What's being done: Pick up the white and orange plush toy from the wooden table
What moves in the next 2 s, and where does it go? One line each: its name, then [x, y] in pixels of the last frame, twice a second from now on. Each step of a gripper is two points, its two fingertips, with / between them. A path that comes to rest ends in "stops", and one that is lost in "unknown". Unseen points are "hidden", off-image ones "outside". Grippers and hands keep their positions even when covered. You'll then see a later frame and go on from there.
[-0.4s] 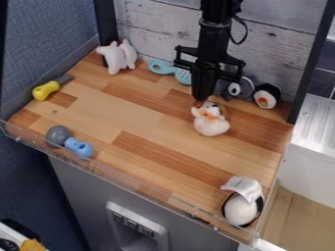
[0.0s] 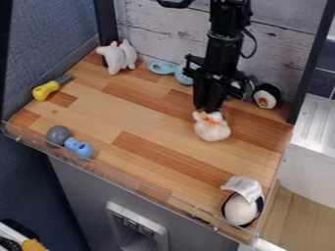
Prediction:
black robot gripper: [199, 110]/[209, 113] [202, 111]/[220, 126] [205, 113]/[230, 129] [207, 113]/[237, 128] [206, 109]/[228, 122]

